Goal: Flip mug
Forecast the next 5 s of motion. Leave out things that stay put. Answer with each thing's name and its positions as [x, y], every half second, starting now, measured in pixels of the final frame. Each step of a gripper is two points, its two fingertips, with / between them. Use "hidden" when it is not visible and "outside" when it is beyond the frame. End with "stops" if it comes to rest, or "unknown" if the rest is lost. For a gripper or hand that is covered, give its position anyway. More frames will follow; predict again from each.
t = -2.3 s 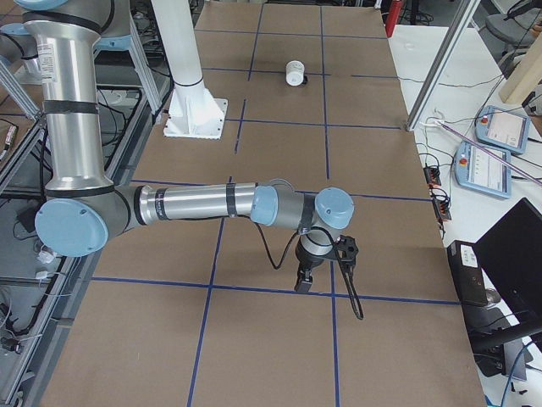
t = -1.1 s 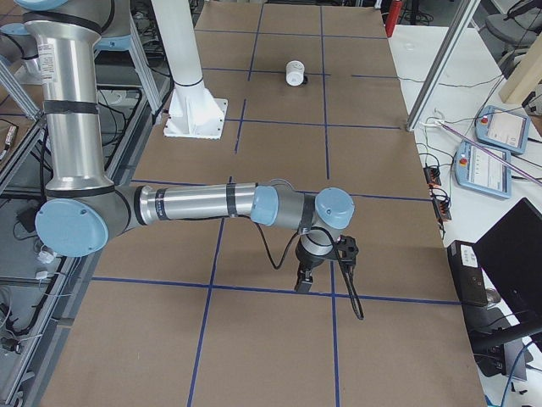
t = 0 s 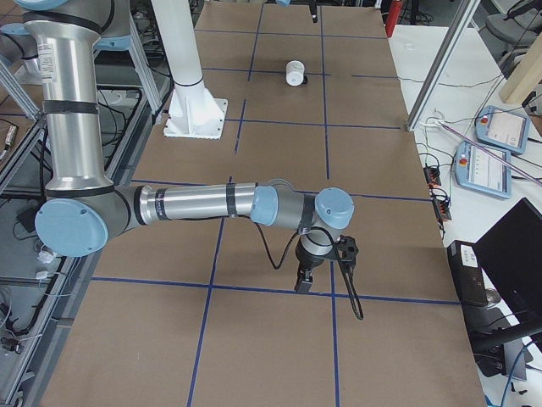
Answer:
robot's left gripper: [312, 25]/[311, 27] [306, 32]/[306, 31] [302, 39]/[303, 35] [302, 49]/[302, 44] [298, 62]/[299, 56] [298, 64]/[299, 59] [297, 67]/[298, 61] [295, 71]/[296, 65] [293, 73]/[294, 67] stops

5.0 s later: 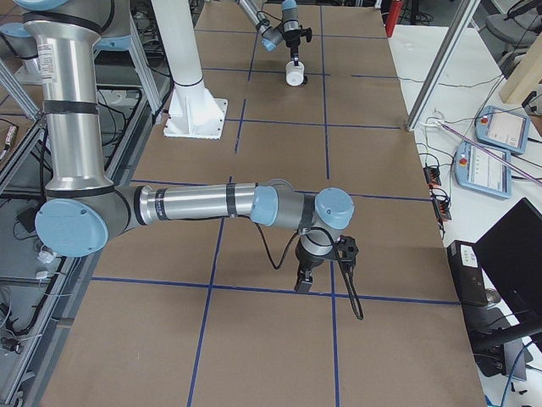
white mug with black handle: [296, 73] [296, 74] [295, 74] [294, 75] [294, 75] [294, 75] [295, 75] [298, 78] [302, 84] [300, 94] [297, 101]
robot's left gripper: [292, 74]/[293, 69] [292, 74]/[293, 70] [291, 74]/[292, 71] [290, 74]/[291, 72] [289, 74]/[289, 73] [287, 73]/[287, 72] [290, 73]/[290, 72] [295, 76]/[296, 76] [299, 85]/[299, 85] [295, 100]/[295, 101] [293, 106]/[293, 106]

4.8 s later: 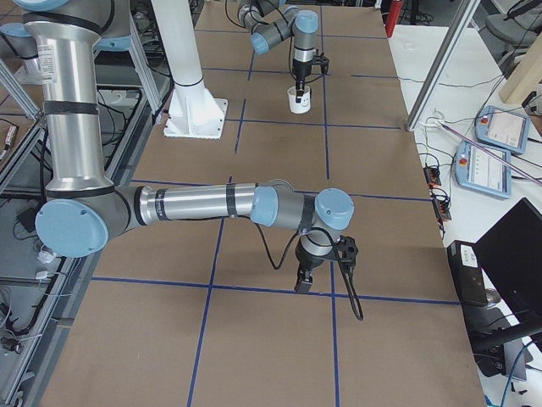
white mug with black handle: [299, 100] [294, 104] [290, 108] [286, 112] stops
robot's left gripper: [295, 104]/[295, 105] [285, 112]/[285, 113] [281, 116]/[280, 116] [281, 116]/[281, 117] [281, 117]/[281, 118] [283, 110]/[280, 121] [289, 96]/[286, 107] [299, 74]/[296, 83] [317, 51]/[311, 60] [327, 30]/[321, 39] [337, 21]/[331, 31]

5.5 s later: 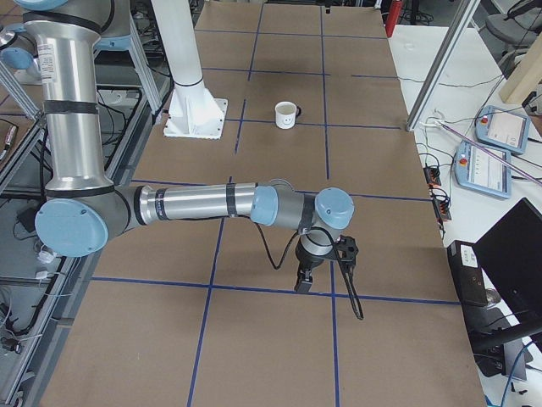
robot's left gripper: [326, 9]/[323, 17] [311, 2]/[310, 10] outside/[307, 4] stops

